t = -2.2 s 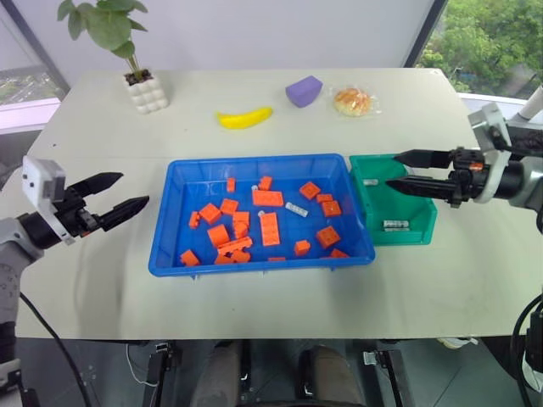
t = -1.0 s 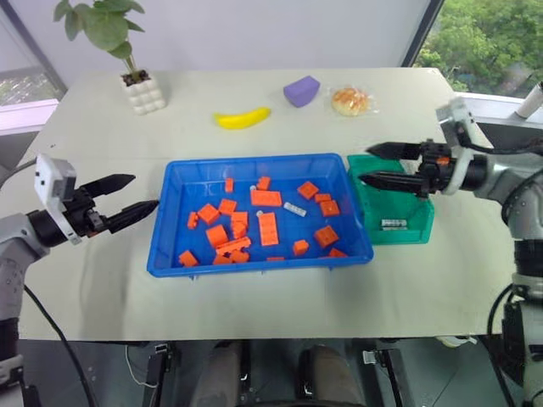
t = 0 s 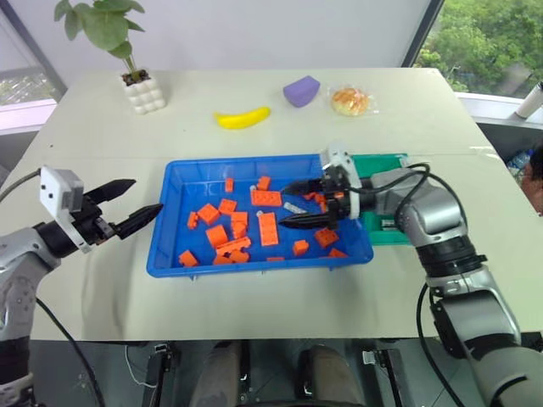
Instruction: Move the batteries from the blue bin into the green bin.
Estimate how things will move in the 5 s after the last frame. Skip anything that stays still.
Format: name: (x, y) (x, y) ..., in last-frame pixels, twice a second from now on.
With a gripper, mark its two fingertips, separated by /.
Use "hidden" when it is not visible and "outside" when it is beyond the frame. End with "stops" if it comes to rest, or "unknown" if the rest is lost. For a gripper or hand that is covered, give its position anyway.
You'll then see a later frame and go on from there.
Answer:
long orange brick: (269, 229) (269, 229) (269, 229) (269, 229) (269, 229) (269, 231) (270, 237) (277, 244) stops
left gripper: (136, 181)/(163, 205) (136, 181)/(164, 205) (134, 181)/(163, 205) (133, 181)/(162, 204) (134, 180)/(163, 203) (133, 179)/(164, 202) (132, 177)/(163, 201) (132, 176)/(163, 199) (133, 175)/(164, 198) (132, 174)/(164, 195) (129, 167)/(163, 187)
right gripper: (281, 191)/(277, 222) (262, 202)/(258, 233) (264, 201)/(259, 233) (272, 201)/(267, 233) (270, 205)/(265, 233) (267, 211)/(262, 230) (266, 217)/(263, 224) (275, 224)/(272, 229) (280, 214)/(278, 218) (274, 200)/(266, 217) (270, 195)/(252, 222)

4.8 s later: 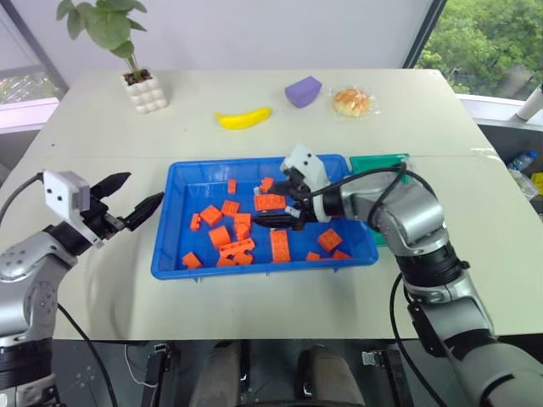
silver battery: (267, 220) (267, 220) (267, 220) (267, 220) (267, 221) (285, 191) (335, 137) (376, 179) (376, 206) (373, 207) hidden
long orange brick: (269, 202) (269, 202) (269, 202) (270, 200) (269, 199) (273, 197) (279, 195) stops
left gripper: (131, 173)/(164, 193) (130, 163)/(164, 184) (143, 177)/(174, 201) (166, 207)/(185, 237) (169, 206)/(187, 237) (183, 185)/(199, 220) (206, 151)/(218, 183) (225, 150)/(235, 179) (222, 153)/(232, 182) (199, 150)/(216, 178) (177, 148)/(202, 176)
right gripper: (267, 190)/(252, 220) (273, 203)/(252, 227) (267, 213)/(248, 237) (269, 214)/(251, 235) (270, 215)/(257, 228) (285, 189)/(280, 194) (333, 135)/(327, 141) (375, 171)/(369, 177) (379, 164)/(359, 173) (334, 154)/(301, 169) (271, 184)/(242, 201)

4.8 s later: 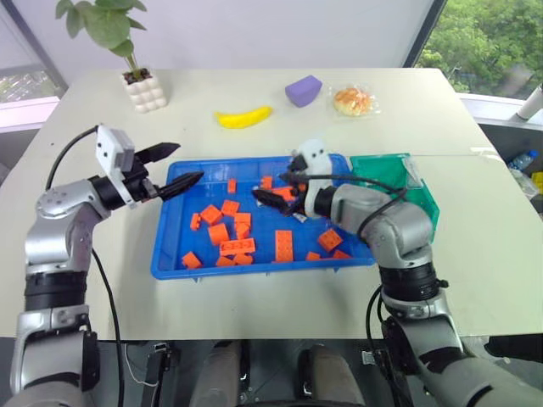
silver battery: (258, 196) (258, 196) (258, 196) (253, 192) (242, 193) (238, 195) (239, 196) (240, 197) (250, 185) (303, 147) (351, 149)
silver battery: (295, 213) hidden hidden hidden hidden (294, 227) (294, 227) (294, 227) (295, 227) (297, 218) (298, 213)
long orange brick: (279, 195) (279, 195) (279, 195) hidden hidden hidden (283, 194) hidden hidden (297, 187) (298, 187)
left gripper: (180, 145)/(204, 173) (174, 152)/(199, 180) (170, 152)/(197, 180) (168, 153)/(196, 180) (167, 152)/(195, 180) (165, 151)/(193, 180) (164, 151)/(193, 180) (164, 153)/(193, 181) (170, 166)/(193, 197) (183, 171)/(198, 205) (196, 167)/(206, 202)
right gripper: (282, 176)/(252, 192) (258, 194)/(231, 213) (257, 190)/(233, 206) (254, 189)/(232, 208) (246, 188)/(228, 205) (242, 184)/(232, 195) (239, 187)/(227, 201) (240, 192)/(231, 203) (251, 182)/(247, 188) (303, 145)/(298, 151) (352, 138)/(340, 147)

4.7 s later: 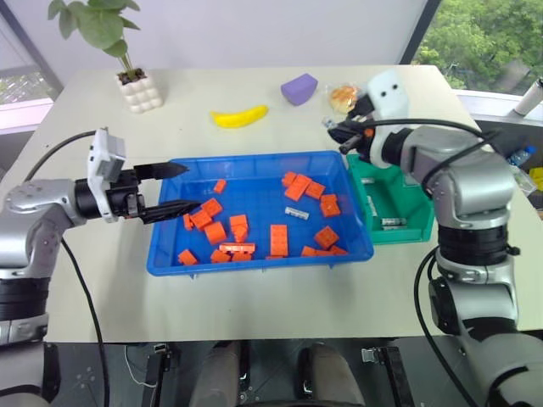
silver battery: (333, 127) (362, 163) (391, 200) (397, 207) (397, 207) hidden hidden hidden hidden hidden hidden
left gripper: (188, 169)/(200, 203) (200, 166)/(210, 201) (212, 163)/(220, 198) (216, 172)/(226, 208) (217, 182)/(227, 221) (213, 177)/(225, 217) (211, 176)/(225, 215) (210, 173)/(225, 212) (210, 171)/(224, 210) stops
right gripper: (333, 125)/(327, 131) (364, 146)/(348, 158) (395, 167)/(369, 185) (365, 140)/(339, 169) (324, 179)/(309, 209) (300, 192)/(288, 222) (300, 202)/(290, 224) (296, 210)/(292, 215) (303, 193)/(293, 218) (300, 201)/(294, 228) (295, 207)/(291, 219)

